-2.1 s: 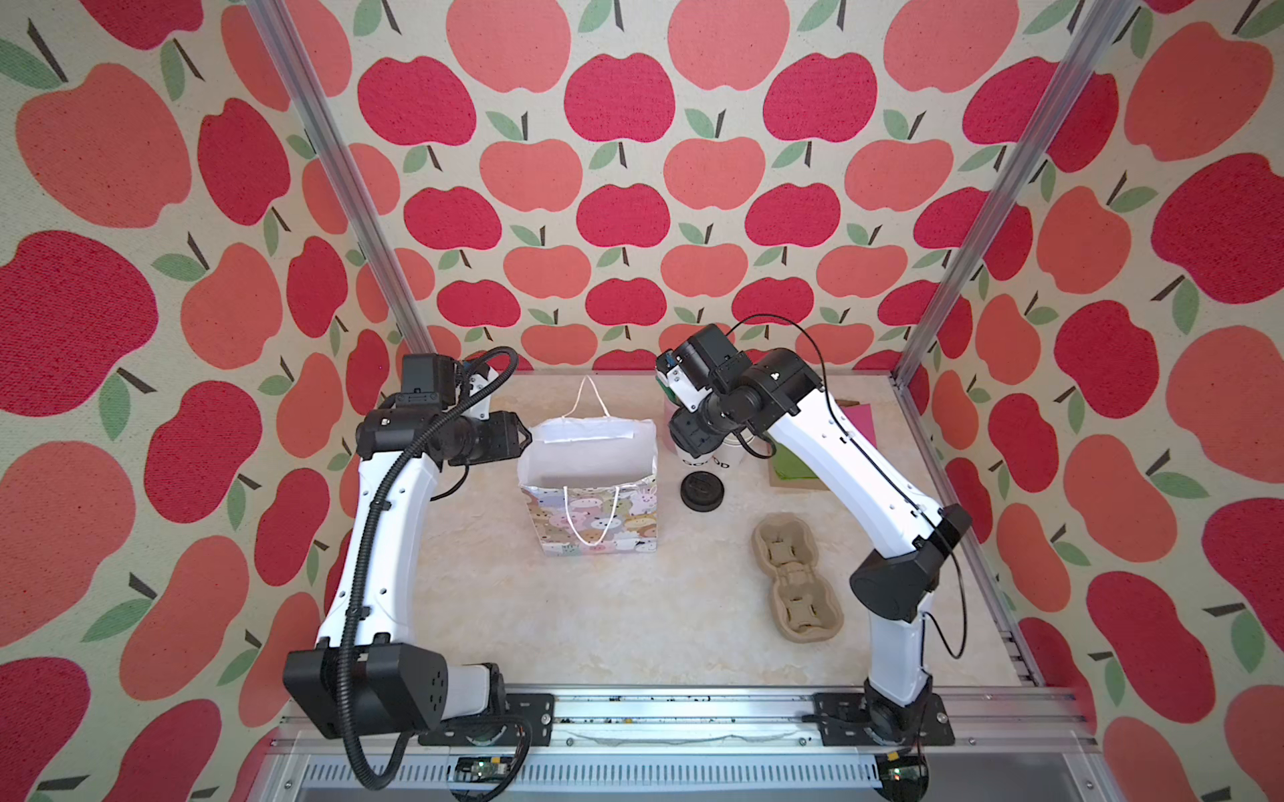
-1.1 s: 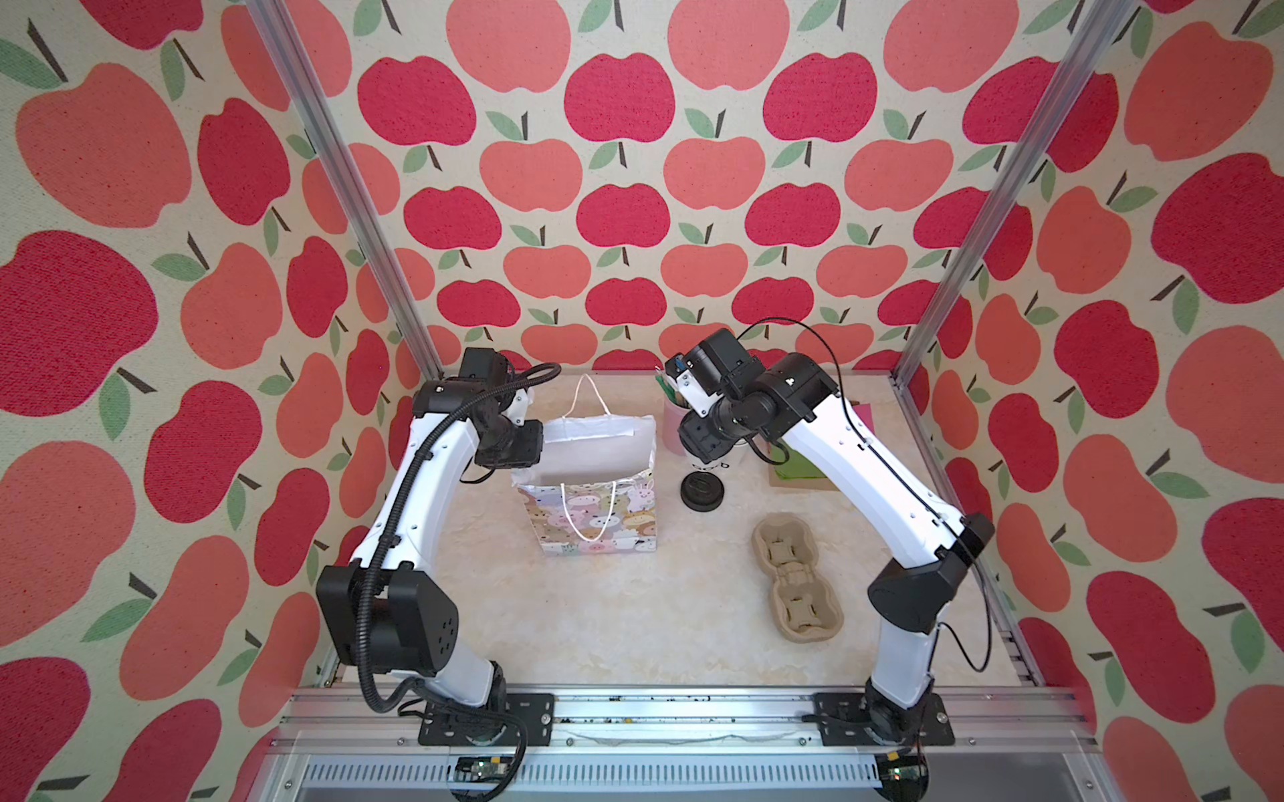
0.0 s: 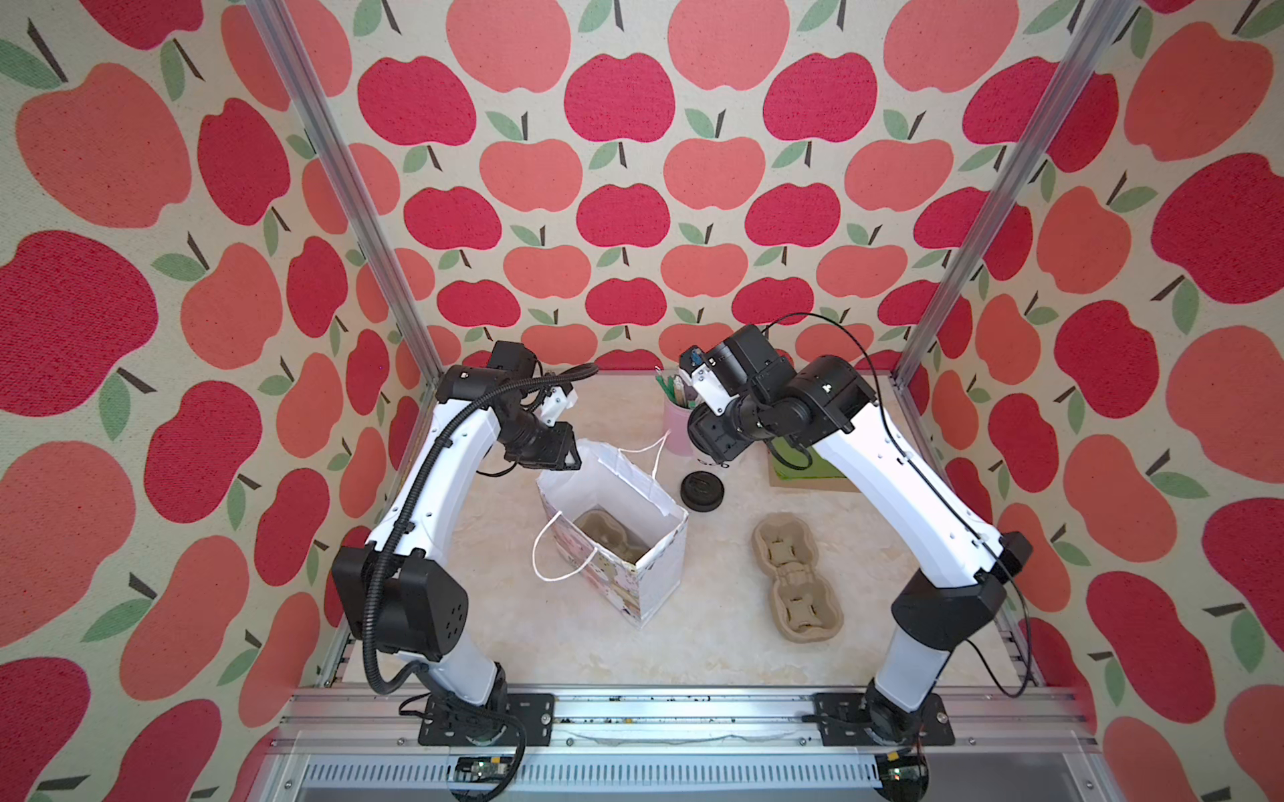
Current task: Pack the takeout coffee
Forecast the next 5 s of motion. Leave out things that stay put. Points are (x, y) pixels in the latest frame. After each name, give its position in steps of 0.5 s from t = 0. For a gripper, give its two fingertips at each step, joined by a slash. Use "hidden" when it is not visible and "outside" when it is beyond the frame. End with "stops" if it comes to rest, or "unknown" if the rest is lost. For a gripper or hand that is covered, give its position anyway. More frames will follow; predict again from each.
white coffee cup with black lid: (708, 439) (710, 435) (706, 435) (689, 448) (674, 457) (650, 472) (631, 489) (625, 501) (630, 514) (632, 522) (636, 531)
left gripper: (580, 463)/(572, 469) (568, 457)/(560, 463) (564, 457)/(556, 463) stops
right gripper: (692, 429)/(722, 459) (696, 421)/(730, 459) (696, 409)/(730, 461) (682, 419)/(711, 475) (668, 428)/(695, 484) (643, 441)/(669, 494) (619, 459)/(645, 506) (610, 476)/(637, 519) (612, 497)/(642, 532) (614, 511)/(645, 540) (618, 521)/(648, 547)

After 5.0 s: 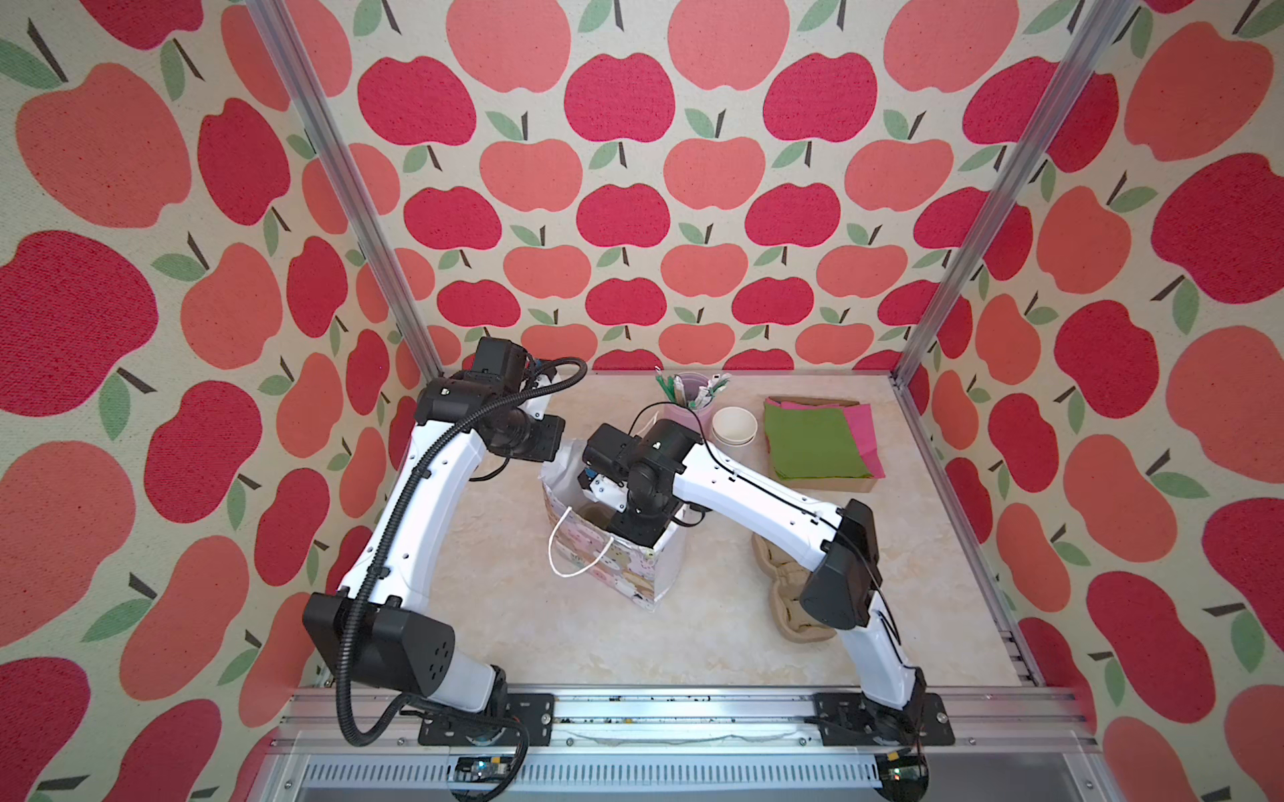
right gripper: (618, 521)/(648, 547) (620, 523)/(650, 549) (616, 519)/(646, 545) (607, 495)/(637, 528) (611, 498)/(641, 531) (617, 506)/(647, 537) (623, 514)/(653, 543) stops

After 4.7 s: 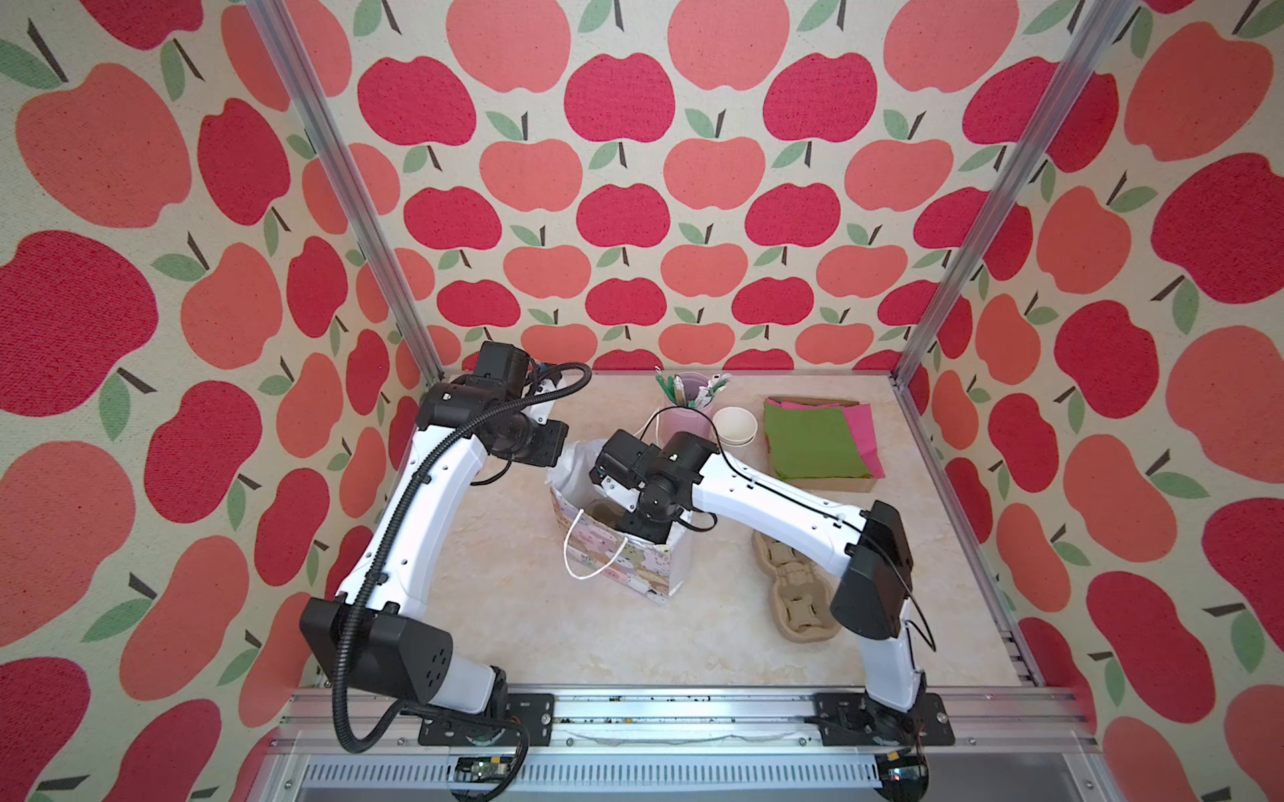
left gripper: (556, 461)/(548, 467) (556, 461)/(548, 467) (556, 461)/(548, 467) (556, 461)/(548, 467) (557, 461)/(549, 467) (560, 462)/(552, 468) (562, 463)/(554, 469) (559, 464)/(551, 470) (558, 465)/(550, 471) (560, 455)/(550, 468) (560, 425)/(544, 457)
right gripper: (626, 519)/(656, 545) (626, 520)/(656, 545) (626, 521)/(656, 545) (626, 521)/(656, 545) (621, 521)/(655, 545) (612, 521)/(654, 547) (602, 516)/(650, 539) (598, 512)/(644, 536) (599, 498)/(639, 527) (621, 458)/(653, 493) (670, 401)/(693, 440)

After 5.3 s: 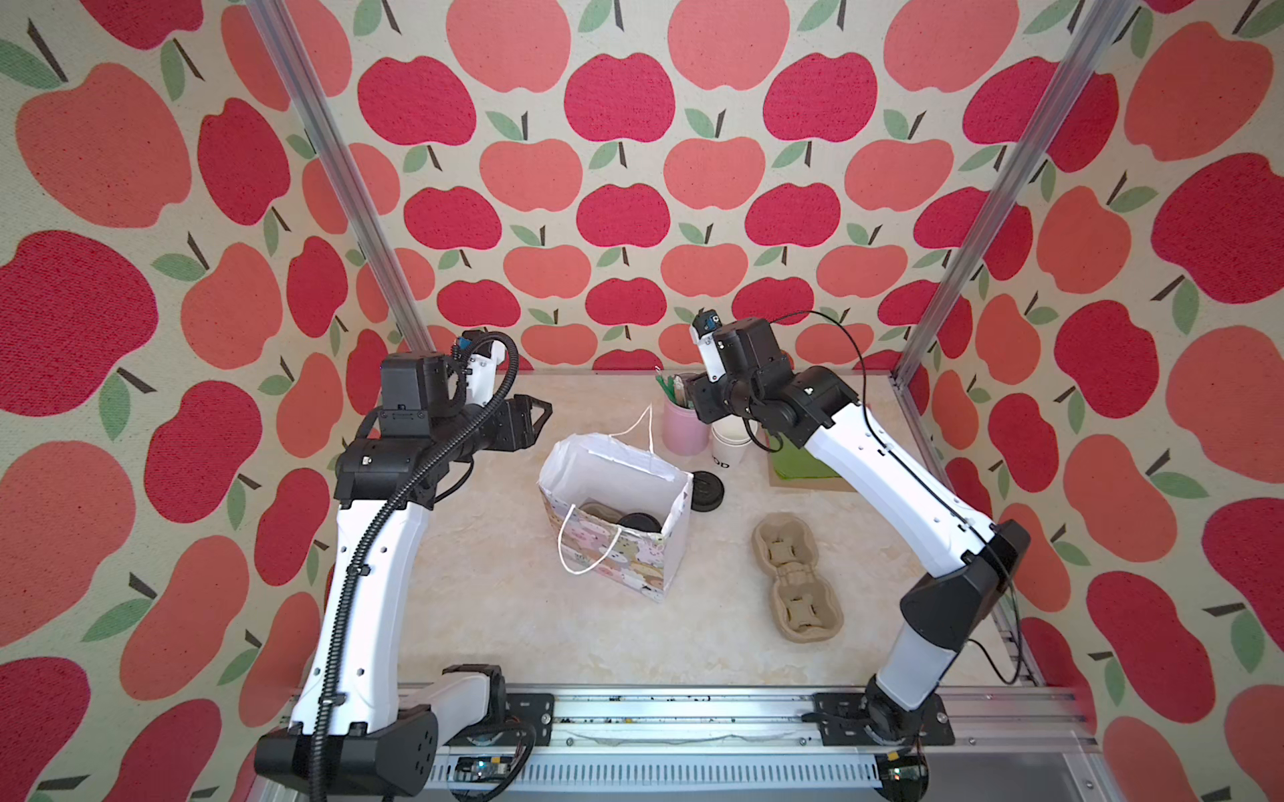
green wrapped straw: (676, 399) (676, 399) (676, 399) (676, 399) (676, 391) (686, 366) (675, 337) (639, 390) (622, 450) (614, 483) (603, 496)
right gripper: (686, 389)/(702, 423) (677, 395)/(690, 425) (675, 400)/(686, 424) (677, 405)/(685, 422) (680, 405)/(686, 417) (693, 384)/(697, 398) (691, 348)/(697, 358) (674, 396)/(678, 404) (660, 447)/(664, 455) (641, 470)/(647, 478) (618, 479)/(624, 487)

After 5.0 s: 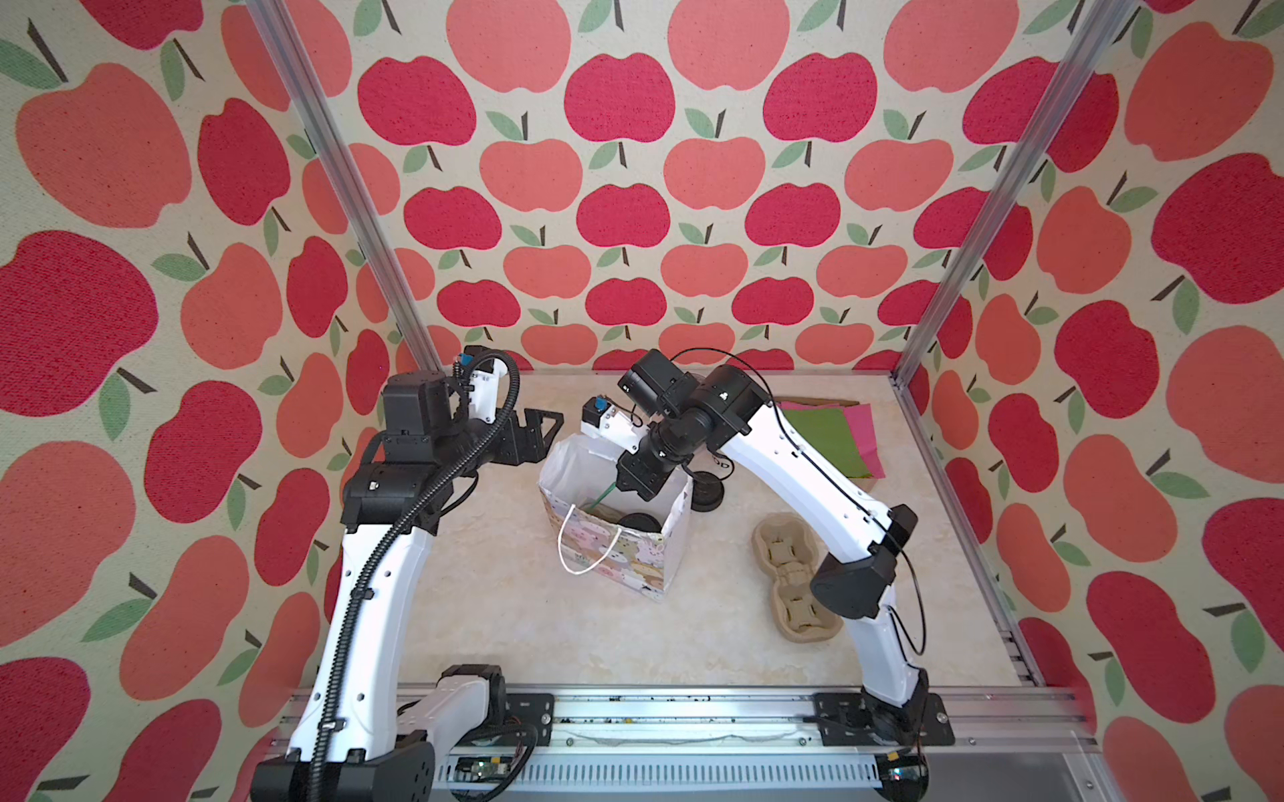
green wrapped straw: (602, 497) (616, 521) stops
right gripper: (616, 479)/(622, 487) (608, 485)/(626, 495) (684, 430)/(710, 457) (837, 413)/(845, 445) (867, 439)/(877, 453) (853, 431)/(863, 443) (842, 431)/(856, 441) (842, 435)/(852, 442) (832, 424)/(840, 430) (812, 402)/(820, 408) (781, 408)/(793, 416)

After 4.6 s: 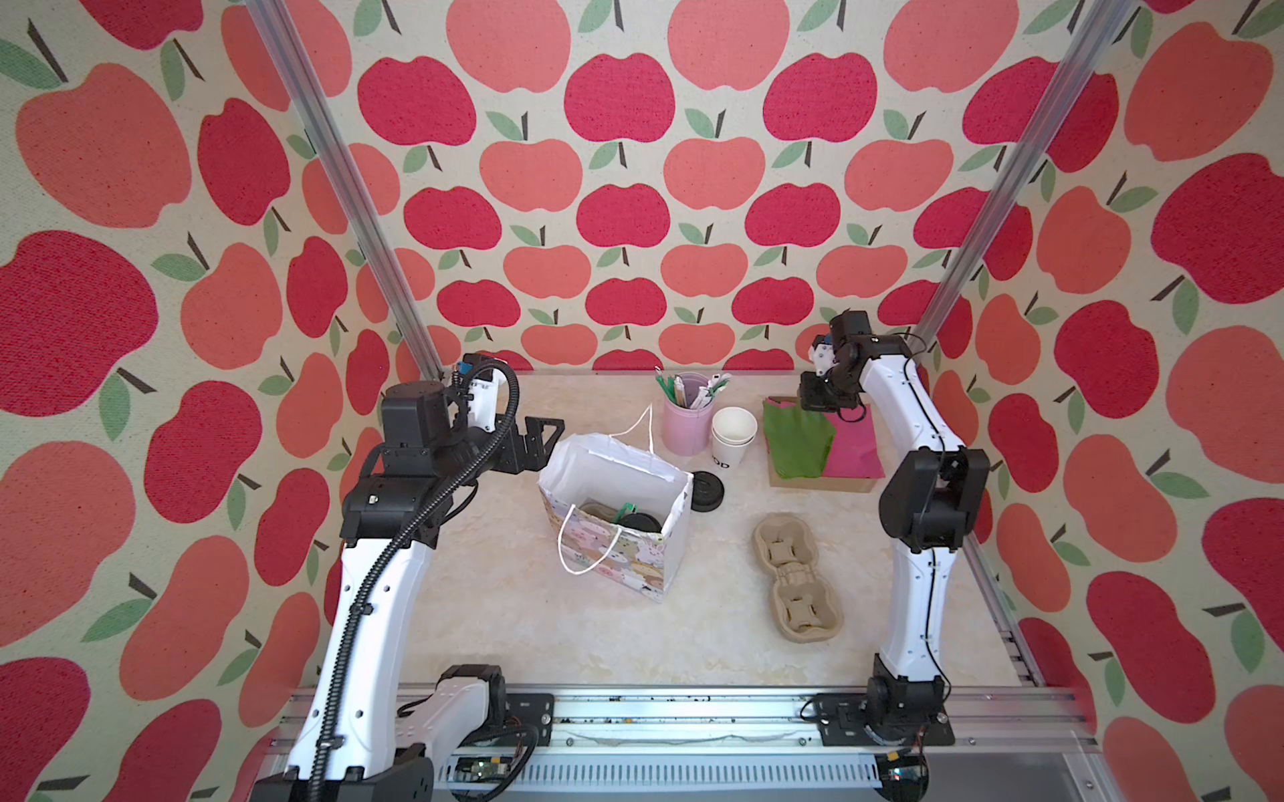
green napkin: (796, 439) (794, 444) (792, 446) (790, 441) (790, 440) (790, 439) (789, 438) (786, 437) (788, 392) (752, 382) (708, 419)
left gripper: (564, 421)/(542, 467) (564, 422)/(542, 468) (564, 423)/(542, 469) (564, 423)/(542, 469) (564, 423)/(542, 469) (564, 423)/(542, 469) (564, 423)/(542, 469) (564, 423)/(542, 469) (565, 423)/(542, 472) (576, 427)/(547, 478) (610, 433)/(568, 487)
right gripper: (800, 403)/(809, 409) (774, 410)/(787, 418) (753, 411)/(773, 421) (758, 389)/(784, 403) (778, 407)/(803, 420) (799, 425)/(823, 437) (796, 431)/(812, 438) (796, 431)/(805, 435) (806, 380)/(810, 387) (770, 369)/(776, 377) (730, 401)/(736, 409)

